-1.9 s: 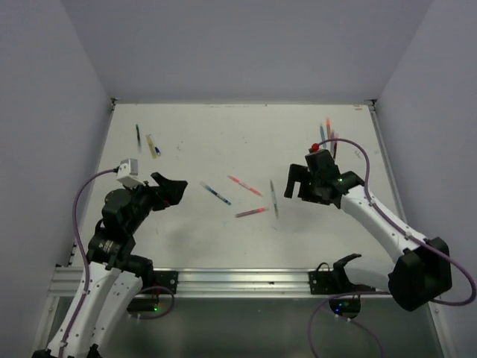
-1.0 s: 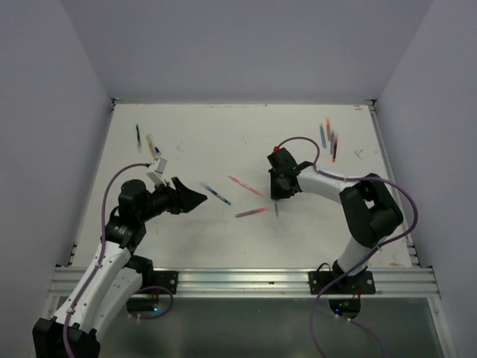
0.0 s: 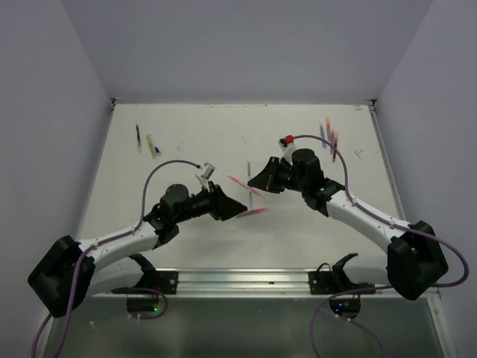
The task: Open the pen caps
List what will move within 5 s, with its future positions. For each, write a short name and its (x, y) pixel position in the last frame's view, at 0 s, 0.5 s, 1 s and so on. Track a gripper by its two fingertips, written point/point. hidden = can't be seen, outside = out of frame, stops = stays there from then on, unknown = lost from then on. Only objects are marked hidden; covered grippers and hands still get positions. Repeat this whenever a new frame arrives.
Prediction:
green pen: (250, 183) (246, 180) (240, 171) (242, 148) (269, 173) (285, 191) stops
robot's left gripper: (242, 204)/(247, 207) (248, 205)/(249, 205) (246, 202)/(246, 202) (236, 219)/(236, 219) (215, 209)/(215, 209) (204, 207)/(204, 207) (202, 207)/(205, 206) (199, 207)/(206, 206) (196, 203)/(211, 200) (201, 203)/(214, 202) (220, 206)/(231, 209)
robot's right gripper: (249, 183)/(250, 183) (244, 182)/(244, 183) (241, 177)/(242, 177) (242, 145)/(243, 145) (279, 177)/(281, 177) (284, 190)/(285, 190) (282, 189)/(287, 189) (267, 179)/(280, 176) (244, 185)/(254, 180) (245, 187)/(247, 186) (245, 180)/(245, 180)

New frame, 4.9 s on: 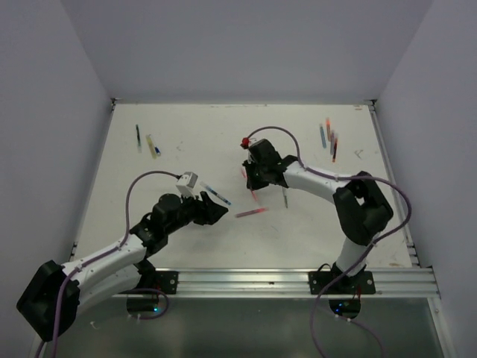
slim pink pen: (250, 185) (236, 181) (227, 179) (226, 183) (227, 185) (224, 175) (221, 165) (239, 167) (273, 177) (293, 186) (291, 190)
clear cap of pink pen: (257, 201) (239, 200) (228, 201) (228, 204) (228, 205) hidden hidden hidden hidden hidden hidden
robot's left gripper: (215, 206)/(227, 208) (226, 204)/(236, 208) (229, 205)/(236, 208) (230, 205)/(235, 207) (232, 204)/(234, 205) (228, 197)/(228, 197) (225, 193)/(225, 193) (232, 213)/(232, 213) (196, 208)/(196, 208) (189, 211)/(189, 211) (195, 211)/(195, 211)
robot's right gripper: (249, 186)/(249, 186) (233, 186)/(234, 186) (226, 184)/(226, 184) (227, 185)/(227, 185) (227, 188)/(228, 188) (226, 178)/(226, 178) (224, 173)/(225, 173) (223, 154)/(224, 154) (279, 171)/(279, 171) (294, 193)/(294, 192) (291, 192)/(292, 192)

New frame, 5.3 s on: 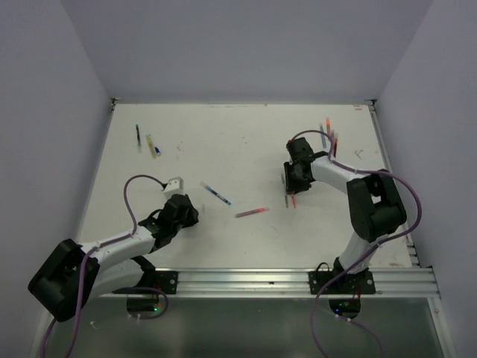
clear cap of blue pen: (204, 185) (204, 185) (204, 185) (205, 185) (206, 184) (213, 189) (210, 185) (209, 181) stops
robot's left gripper: (194, 212)/(197, 211) (192, 209)/(198, 208) (181, 199)/(190, 196) (180, 204)/(189, 201) (180, 202)/(190, 198) (187, 178)/(197, 174) (199, 179)/(209, 176) (203, 180)/(212, 176) (208, 176)/(208, 176) (208, 175)/(208, 175) (211, 171)/(211, 171)
robot's right gripper: (289, 192)/(295, 191) (267, 170)/(282, 167) (219, 191)/(229, 185) (213, 195)/(219, 190) (215, 193)/(216, 192) (220, 197)/(220, 196) (217, 195)/(217, 195) (214, 190)/(214, 190) (213, 190)/(213, 190) (210, 192)/(213, 190) (216, 189)/(216, 189)

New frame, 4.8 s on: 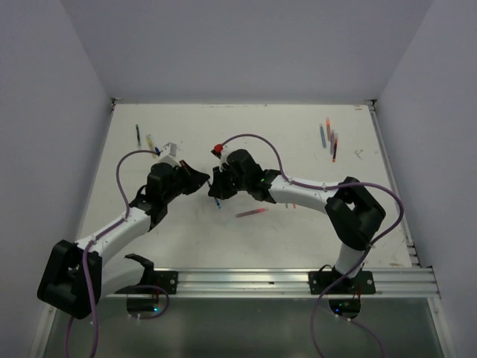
blue pen: (213, 192) hidden (284, 177) (301, 179) (305, 185) (301, 187) (294, 187) stops
clear cap of blue pen: (208, 179) hidden hidden hidden hidden hidden (196, 214) (196, 214) hidden hidden hidden
robot's left gripper: (208, 176)/(208, 176) (203, 150)/(203, 150) (193, 178)/(193, 178) (190, 203)/(190, 203) (191, 215)/(192, 214) (190, 214)/(198, 209) (187, 213)/(199, 208) (195, 205)/(208, 203) (232, 198)/(248, 205) (246, 200)/(263, 211) (251, 205)/(262, 212)
robot's right gripper: (211, 193)/(211, 193) (228, 200)/(228, 199) (275, 169)/(276, 169) (304, 181)/(305, 181) (303, 186)/(304, 186) (299, 186)/(302, 187) (279, 186)/(292, 184) (268, 189)/(281, 187) (276, 186)/(291, 185) (291, 181)/(308, 181) (295, 180)/(311, 181)

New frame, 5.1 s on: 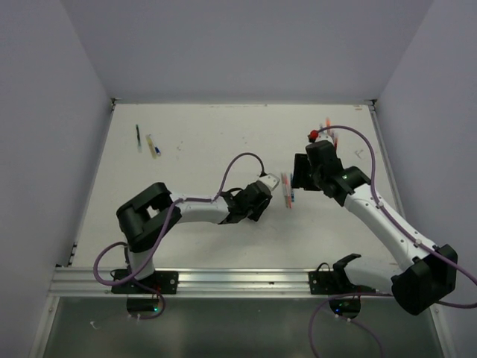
grey-pink highlighter: hidden (234, 197) (234, 188) (231, 190) (228, 191) (226, 195) (227, 195) (228, 193) (224, 201) (272, 183) (312, 181)
pink highlighter cap: hidden (240, 186) (237, 175) (232, 176) (228, 177) (225, 180) (225, 180) (224, 173) (214, 170) (197, 190) (191, 214)
robot's left gripper: (254, 206)/(260, 210) (239, 191)/(239, 191) (232, 183)/(232, 183) (231, 182)/(231, 182) (228, 182)/(231, 182) (226, 181)/(229, 180) (227, 181)/(228, 180) (225, 167)/(226, 167) (212, 164)/(213, 163) (194, 178)/(195, 177) (188, 211)/(190, 211)
robot's right gripper: (293, 181)/(310, 181) (274, 187)/(288, 187) (241, 190)/(250, 191) (226, 194)/(231, 195) (223, 198)/(224, 198) (222, 203)/(222, 203) (222, 206)/(223, 206) (231, 191)/(233, 190) (223, 208)/(224, 207) (266, 187)/(268, 187) (309, 187)/(311, 188)

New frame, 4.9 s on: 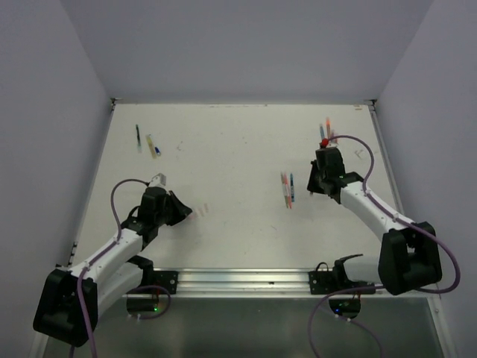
grey-pink highlighter: (313, 181) (308, 183) (303, 184) (298, 186) stops
dark red pen: (335, 148) (335, 148) (335, 148) (335, 148) hidden (335, 148) (335, 148) (336, 148) (336, 151) (338, 160) (300, 146)
robot's left gripper: (189, 211)/(190, 210) (189, 214)/(191, 213) (187, 212)/(194, 209) (186, 210)/(194, 206) (182, 198)/(192, 195) (185, 194)/(195, 191) (188, 194)/(198, 191) (188, 193)/(199, 191) (188, 193)/(199, 191) (191, 194)/(201, 192) (208, 186)/(218, 183)
robot's right gripper: (310, 185)/(312, 186) (306, 194)/(308, 194) (300, 188)/(303, 189) (298, 187)/(304, 188) (324, 157)/(330, 159) (330, 158)/(340, 161) (331, 160)/(339, 162) (332, 158)/(337, 160) (335, 158)/(336, 159) (336, 169)/(338, 170) (286, 174)/(288, 173)

